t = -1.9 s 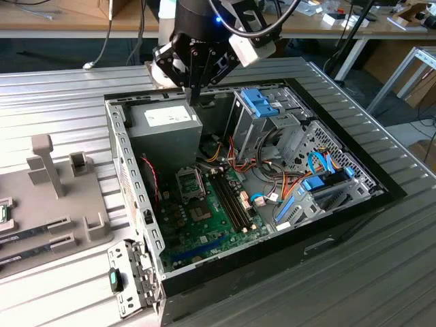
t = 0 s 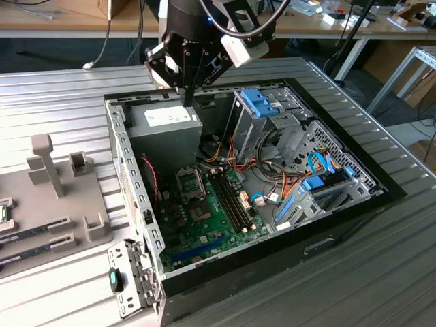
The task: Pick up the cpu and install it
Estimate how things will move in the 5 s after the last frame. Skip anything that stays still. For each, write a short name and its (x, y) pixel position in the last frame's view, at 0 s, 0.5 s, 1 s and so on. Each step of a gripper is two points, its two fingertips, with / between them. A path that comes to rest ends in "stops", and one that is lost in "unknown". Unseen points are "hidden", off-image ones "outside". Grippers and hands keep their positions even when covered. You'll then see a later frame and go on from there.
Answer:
gripper: (188, 104)/(187, 104) (186, 104)/(185, 104) (185, 104)/(185, 104) (184, 104)/(184, 104) (183, 104)/(182, 104) (181, 104)/(181, 104) (179, 105)/(179, 105) (177, 105)/(177, 105) (176, 105)/(175, 105) stops

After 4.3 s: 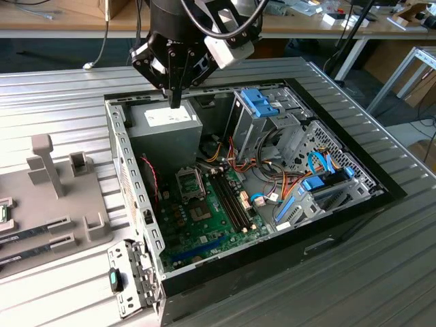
gripper: (175, 105)/(174, 105) (173, 105)/(173, 105) (171, 106)/(171, 106) (170, 106)/(170, 106) (169, 106)/(169, 106) (168, 106)/(168, 106) (168, 106)/(167, 106) (167, 106)/(167, 106) (166, 106)/(165, 106) (163, 107)/(162, 107) (161, 107)/(161, 107)

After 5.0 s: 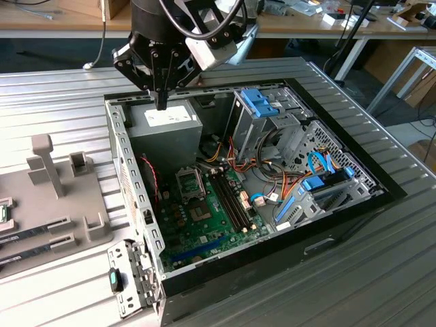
gripper: (161, 107)/(161, 107) (159, 107)/(159, 107) (157, 107)/(157, 107) (156, 108)/(155, 108) (153, 108)/(152, 108) (150, 108)/(150, 108) (147, 109)/(147, 109) (145, 109)/(144, 109) (142, 109)/(141, 109) (138, 110)/(138, 110) (134, 110)/(133, 110)

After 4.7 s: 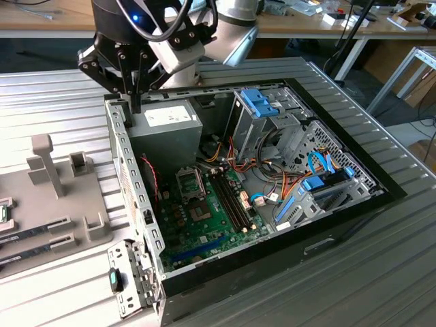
gripper: (136, 110)/(136, 110) (133, 110)/(132, 110) (130, 111)/(129, 111) (126, 111)/(126, 111) (123, 112)/(123, 112) (119, 112)/(119, 112) (115, 113)/(115, 113) (112, 113)/(111, 113) (108, 113)/(107, 113) (103, 114)/(102, 114) (100, 114)/(99, 114)

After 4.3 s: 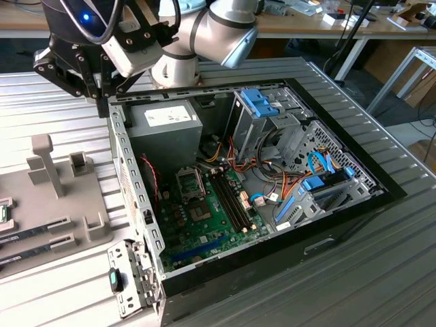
gripper: (104, 114)/(104, 114) (101, 114)/(101, 114) (98, 115)/(97, 115) (93, 115)/(93, 115) (88, 116)/(88, 116) (85, 116)/(84, 116) (81, 117)/(81, 117) (78, 117)/(77, 117) (74, 118)/(73, 118) (70, 118)/(70, 118) (67, 119)/(66, 119)

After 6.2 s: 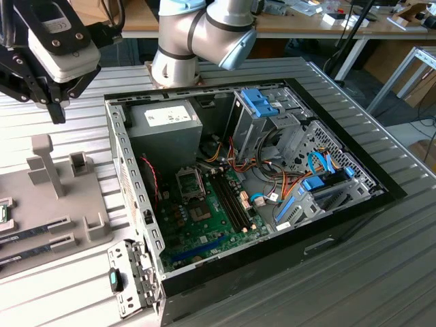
gripper: (58, 120)/(58, 120) (55, 120)/(54, 120) (51, 121)/(50, 121) (46, 121)/(46, 121) (41, 122)/(41, 122) (35, 122)/(35, 123) (30, 123)/(29, 123) (25, 124)/(25, 124) (23, 124)/(22, 125) (19, 125)/(18, 125) (16, 126)/(16, 126)

